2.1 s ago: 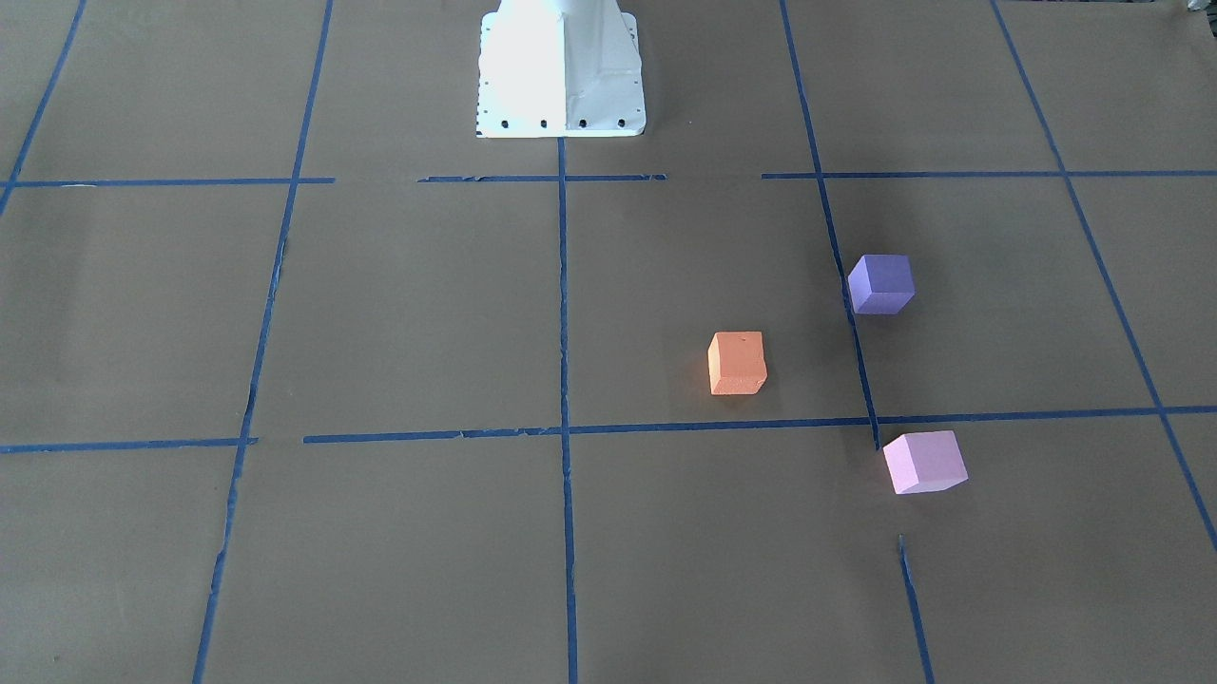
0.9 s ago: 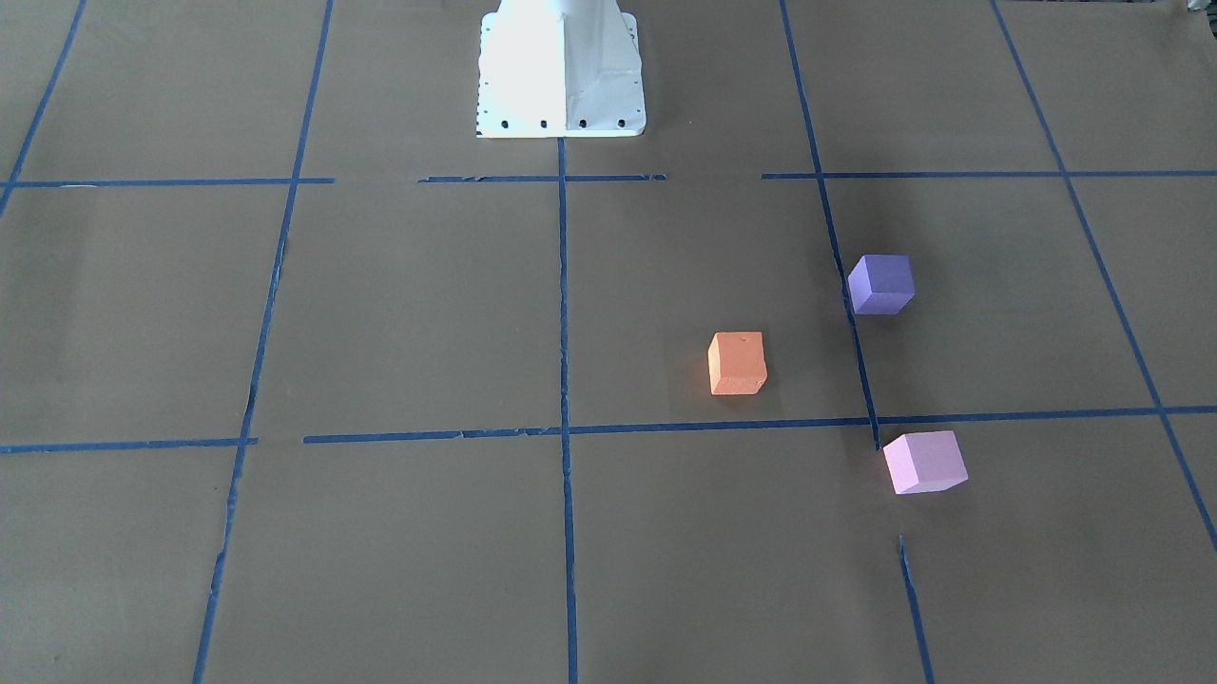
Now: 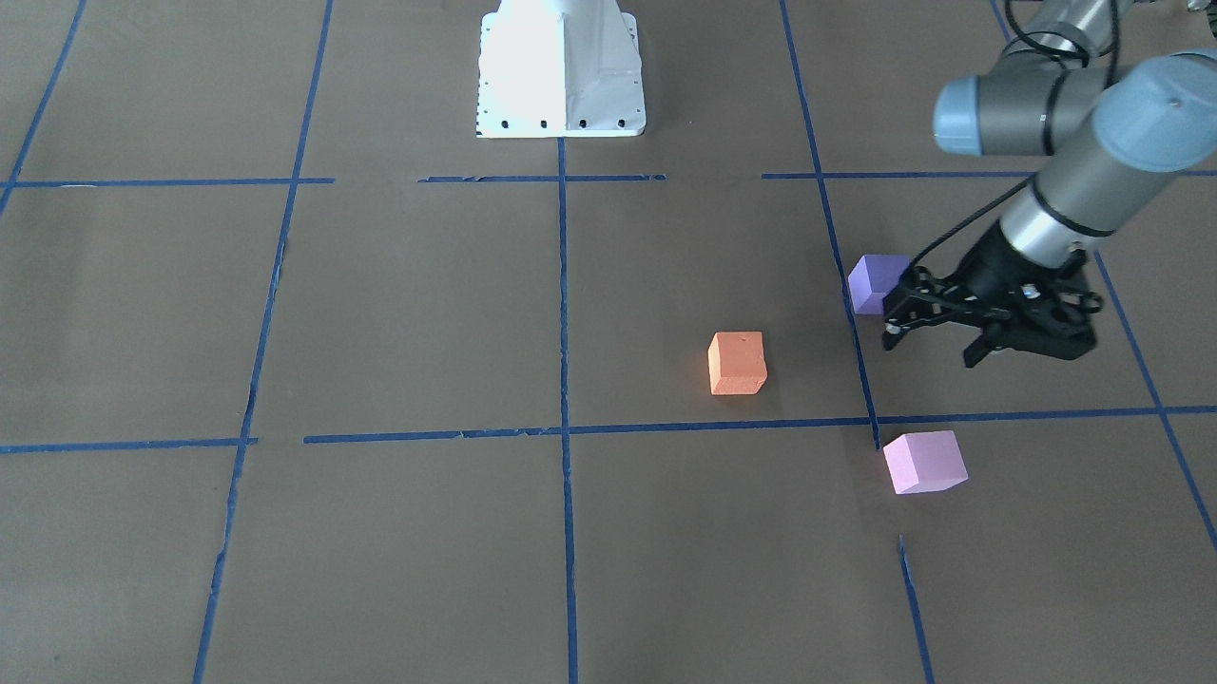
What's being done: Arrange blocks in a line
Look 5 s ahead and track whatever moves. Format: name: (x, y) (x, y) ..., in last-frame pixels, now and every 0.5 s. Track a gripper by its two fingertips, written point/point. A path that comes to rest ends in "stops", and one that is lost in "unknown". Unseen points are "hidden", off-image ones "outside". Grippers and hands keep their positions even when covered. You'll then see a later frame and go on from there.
orange block: (736, 363) (736, 363) (736, 363) (736, 363) (736, 363) (748, 359) (764, 353) (888, 348) (939, 353) (936, 367) (925, 369)
robot's left gripper: (961, 362)/(886, 344) (778, 337)/(708, 330) (771, 341)/(702, 340) (773, 354)/(706, 353) (768, 363)/(703, 363) (747, 365)/(700, 364) (774, 353)/(733, 351) (921, 352)/(878, 349) (951, 355)/(910, 351) (944, 370)/(904, 366) (939, 378)/(900, 375)

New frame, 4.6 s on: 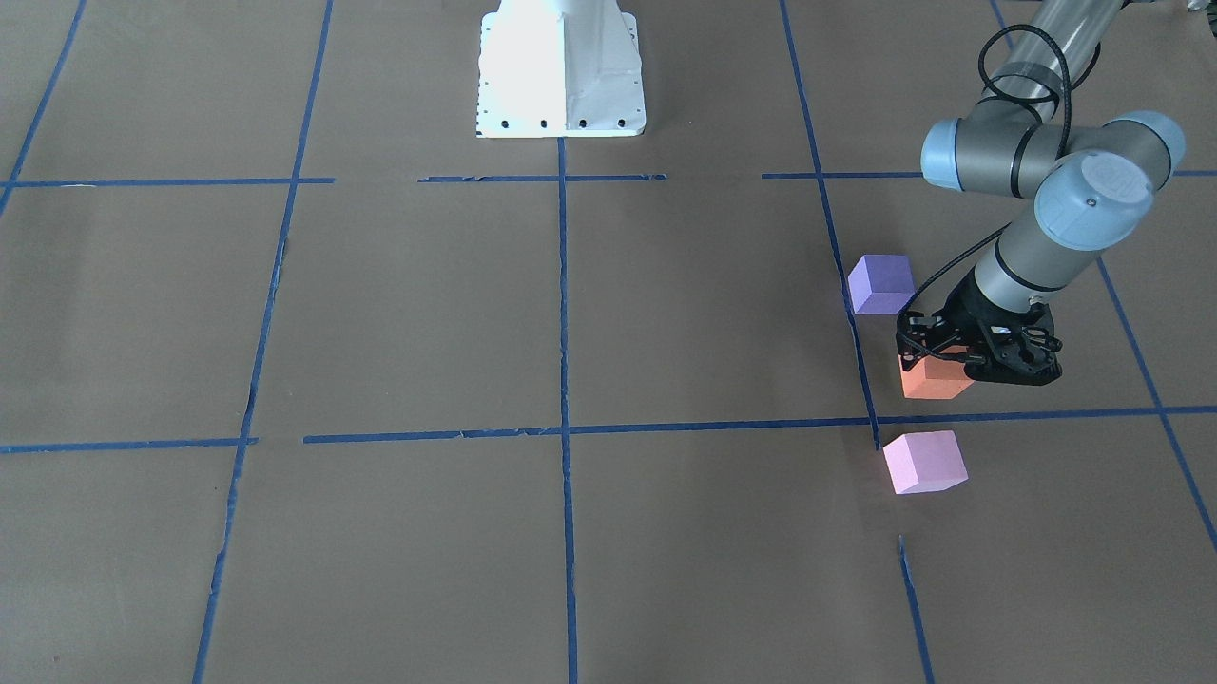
orange block: (936, 369) (923, 369) (910, 369) stops
robot's left gripper: (943, 371)/(903, 367) (938, 379)/(899, 376) (916, 377)/(879, 376) (905, 371)/(868, 370) (907, 369)/(870, 368) (909, 369)/(872, 368) (919, 369)/(865, 366) (927, 361)/(865, 356) (974, 334)/(909, 328) (1083, 304)/(1007, 301) outside/(1156, 306)

